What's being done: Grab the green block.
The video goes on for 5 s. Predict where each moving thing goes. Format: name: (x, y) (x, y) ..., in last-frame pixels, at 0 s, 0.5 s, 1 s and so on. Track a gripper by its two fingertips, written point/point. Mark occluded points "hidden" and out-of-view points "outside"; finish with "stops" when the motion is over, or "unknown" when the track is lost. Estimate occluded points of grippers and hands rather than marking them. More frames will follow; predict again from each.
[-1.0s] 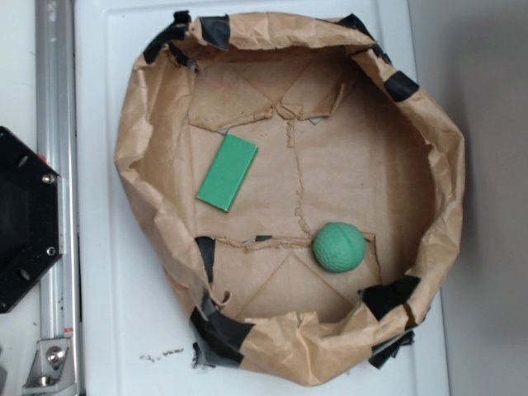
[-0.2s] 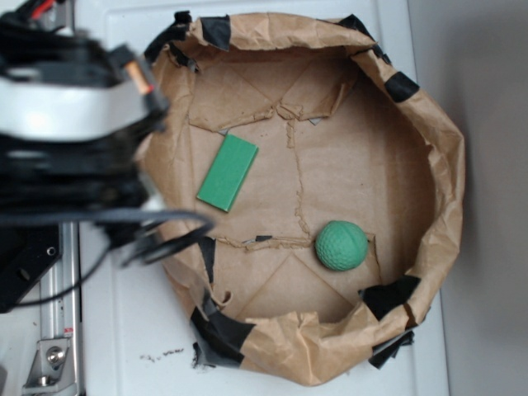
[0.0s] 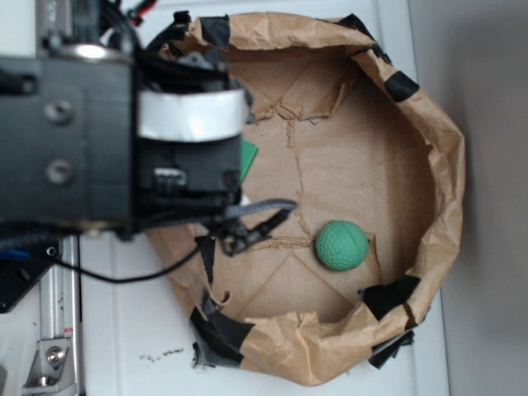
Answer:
green rectangular block: (227, 172) hidden (227, 172) hidden hidden (242, 162) (257, 158) stops
black robot gripper: (224, 224)/(198, 111) (240, 229)/(206, 127) (228, 243)/(198, 144) (232, 235)/(198, 141) (237, 228)/(198, 139) (250, 222)/(200, 139) (271, 216)/(219, 132) (265, 216)/(223, 138) (259, 216)/(226, 144) (251, 213)/(203, 126) (274, 200)/(216, 117)

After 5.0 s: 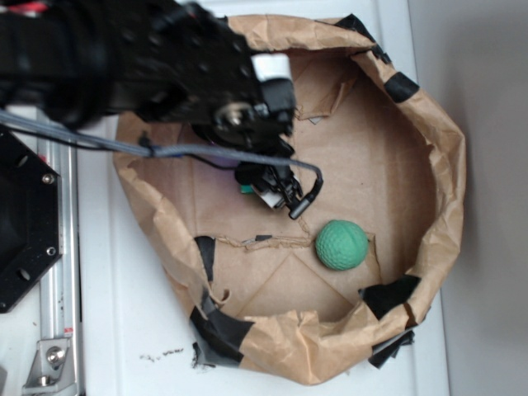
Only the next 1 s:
green rectangular block: (257, 157) (261, 159) (284, 169)
green dimpled ball: (342, 245) (343, 245) (352, 246)
black robot gripper: (274, 200)/(216, 117) (306, 198)/(243, 119) (325, 205)/(263, 128)

